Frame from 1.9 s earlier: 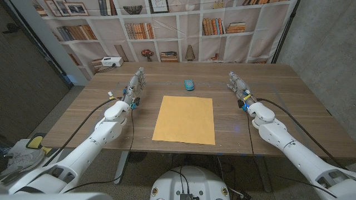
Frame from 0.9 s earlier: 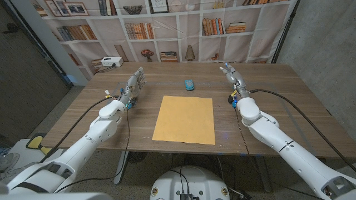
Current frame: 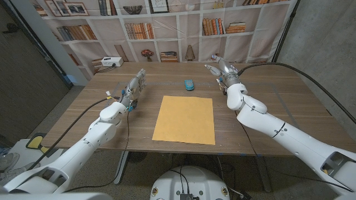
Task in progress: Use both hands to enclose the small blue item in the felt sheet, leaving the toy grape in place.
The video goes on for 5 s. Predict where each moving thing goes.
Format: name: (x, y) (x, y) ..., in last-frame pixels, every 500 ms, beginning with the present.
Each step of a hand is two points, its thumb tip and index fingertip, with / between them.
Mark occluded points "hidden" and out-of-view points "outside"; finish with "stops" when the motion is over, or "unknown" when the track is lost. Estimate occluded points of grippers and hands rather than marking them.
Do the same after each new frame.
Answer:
small blue toy phone: (189, 85) (189, 85) (189, 85) (189, 85) (189, 85) (189, 85) (189, 85) (188, 85) (187, 81) (189, 78) (191, 79)
left robot hand: (140, 74)/(142, 69) (139, 74)/(141, 69) (137, 75)/(139, 70) (136, 76)/(137, 72) (135, 77)/(136, 72) (133, 75)/(135, 70) (133, 73)/(134, 68) (133, 70)/(135, 65) (135, 69)/(137, 64) (138, 69)/(140, 64) (141, 68)/(143, 63)
right robot hand: (205, 66)/(212, 57) (195, 68)/(202, 58) (189, 72)/(196, 61) (187, 77)/(194, 68) (187, 81)/(195, 74) (186, 84)/(194, 79) (184, 86)/(193, 80) (186, 86)/(192, 80) (186, 84)/(191, 77) (188, 81)/(193, 74) (189, 83)/(195, 75)

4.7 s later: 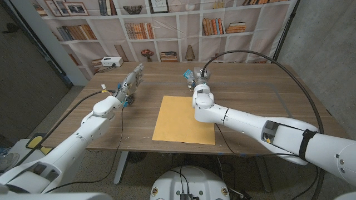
small blue toy phone: (190, 76) (191, 81) (192, 87) (192, 92) (189, 101) (185, 106) (182, 107) (183, 110) (185, 111) (187, 110) (187, 110)
left robot hand: (139, 68)/(141, 63) (142, 68)/(144, 63) (144, 67)/(147, 62) (147, 67)/(150, 62) (148, 67)/(151, 62) (149, 67)/(151, 61) (149, 67)/(151, 61) stops
right robot hand: (189, 80)/(195, 72) (189, 86)/(196, 77) (190, 91)/(197, 83) (191, 97)/(197, 88) (187, 105)/(194, 97) (182, 108)/(191, 101) (180, 109)/(188, 102) (181, 112)/(188, 105) (183, 113)/(190, 107) (185, 112)/(193, 104) (189, 108)/(198, 100)

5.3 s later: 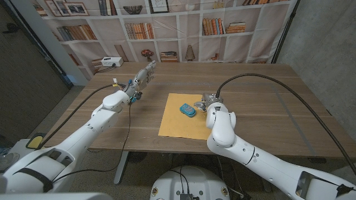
small blue toy phone: (187, 110) (187, 110) (187, 110) (187, 110) (187, 110) (190, 108) (191, 108) (195, 104) (198, 102) stops
yellow felt sheet: (190, 116) (190, 116) (190, 116) (190, 116) (190, 116) (194, 114) (194, 114) (198, 109) (201, 105) (200, 105) (198, 107)
right robot hand: (194, 104)/(202, 98) (200, 98)/(210, 86) (201, 97)/(209, 86) (204, 97)/(211, 88) (205, 98)/(212, 92) (207, 98)/(212, 92) (207, 98)/(212, 90) (208, 94)/(212, 84) (207, 90)/(212, 80) (201, 93)/(206, 81) (193, 99)/(198, 85)

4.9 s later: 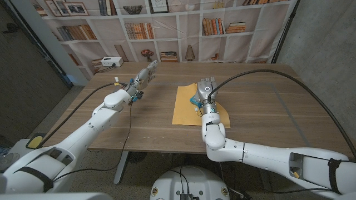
left robot hand: (153, 66)/(156, 60) (154, 66)/(157, 60) (155, 66)/(158, 61) (156, 67)/(159, 61) (157, 68)/(161, 62) (165, 79)/(172, 76) (169, 92)/(174, 86) (171, 104)/(175, 95) (173, 111)/(178, 103) (174, 113)/(180, 105) (175, 116)/(181, 107)
right robot hand: (194, 98)/(199, 84) (191, 100)/(195, 90) (191, 104)/(193, 96) (191, 109)/(190, 101) (190, 114)/(190, 105) (190, 114)/(190, 106) (190, 113)/(190, 106) (190, 113)/(190, 105) stops

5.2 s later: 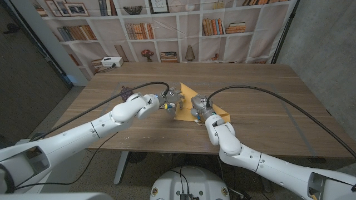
left robot hand: (175, 116)/(182, 108) (178, 113)/(182, 106) (178, 107)/(181, 99) (180, 95)/(182, 85) (181, 95)/(184, 91) (181, 103)/(185, 97) (182, 111)/(185, 102) (182, 117)/(186, 106) (183, 117)/(187, 105) (183, 112)/(187, 104) (183, 108)/(187, 102)

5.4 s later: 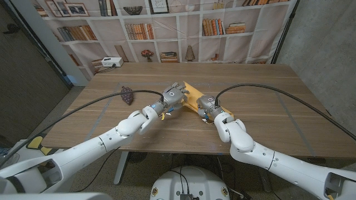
left robot hand: (184, 104)/(187, 101) (185, 97)/(187, 96) (189, 93)/(190, 91) (197, 95)/(196, 86) (193, 104)/(194, 94) (190, 112)/(192, 102) (187, 118)/(190, 109) (189, 116)/(192, 108) (189, 111)/(191, 106) (188, 106)/(191, 102) (188, 101)/(190, 99)

